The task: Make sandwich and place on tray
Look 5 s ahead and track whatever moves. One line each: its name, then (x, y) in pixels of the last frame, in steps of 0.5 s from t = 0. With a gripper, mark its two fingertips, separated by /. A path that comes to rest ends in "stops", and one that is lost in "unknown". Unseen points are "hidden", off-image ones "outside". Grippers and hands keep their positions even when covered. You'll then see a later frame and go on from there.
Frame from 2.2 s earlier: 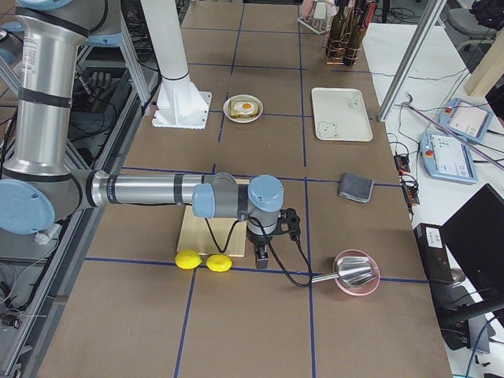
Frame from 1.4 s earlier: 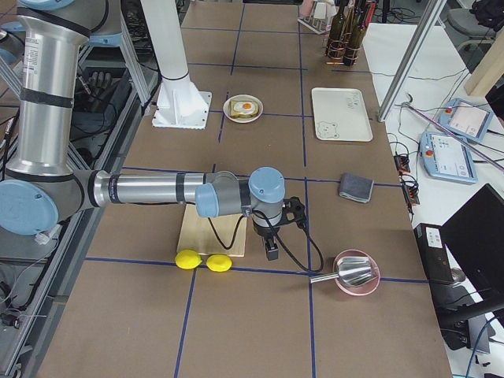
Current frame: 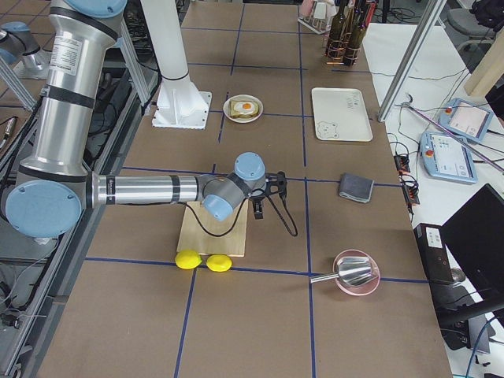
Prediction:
top bread slice: hidden hidden hidden (224, 197) (224, 197) (224, 197) hidden hidden hidden hidden (244, 100)
robot's right gripper: (258, 192)/(260, 214) (238, 186)/(237, 206) (229, 194)/(229, 212) (226, 195)/(226, 210) (226, 196)/(226, 209) (226, 201)/(226, 204) (225, 198)/(225, 199) (226, 173)/(226, 174) (248, 134)/(248, 134) (257, 103)/(257, 104) (252, 100)/(252, 101)

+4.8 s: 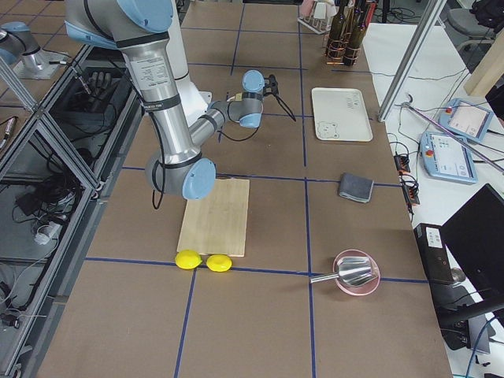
robot's left gripper: outside outside outside outside outside outside (299, 8)/(293, 12) (285, 33)/(281, 37) (271, 58)/(270, 63) (261, 79)/(260, 84) (253, 89)/(252, 94)
robot's right gripper: (254, 99)/(255, 100) (249, 105)/(249, 105) (251, 104)/(252, 110) (272, 115)/(274, 133) (289, 162)/(296, 180) (283, 210)/(293, 233) (269, 235)/(274, 262) (265, 240)/(270, 267) (266, 253)/(273, 281) (264, 257)/(271, 286) (262, 257)/(269, 287)

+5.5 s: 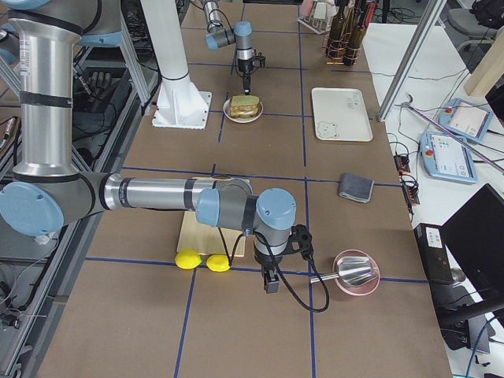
top bread slice: (245, 102) (245, 101) (246, 100) (264, 97) (296, 94) (327, 91) (332, 98) (336, 104) stops
round white plate: (243, 109) (243, 108) (244, 107) (262, 105) (295, 100) (326, 97) (333, 104) (338, 111) stops
bottom bread slice: (243, 109) (244, 109) (246, 108) (264, 105) (297, 101) (328, 97) (333, 105) (338, 111) stops
robot's left gripper: (249, 94)/(248, 98) (248, 97)/(247, 99) (247, 97)/(247, 98) (258, 87)/(258, 88) (292, 78)/(292, 78) (326, 84)/(326, 84) (336, 94)/(337, 94) (336, 91)/(337, 96) (328, 67)/(328, 74) (300, 35)/(296, 42) (287, 3)/(281, 10)

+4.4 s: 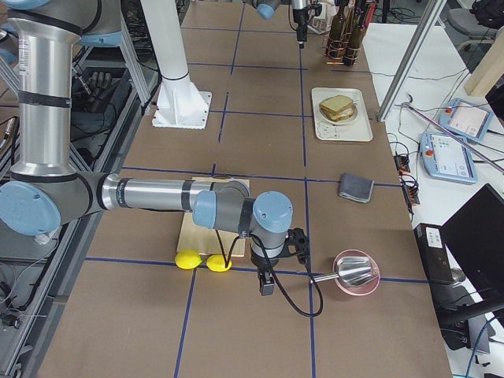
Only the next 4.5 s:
robot's left gripper: (305, 43)/(302, 50) (292, 9)/(285, 16) outside outside outside stops

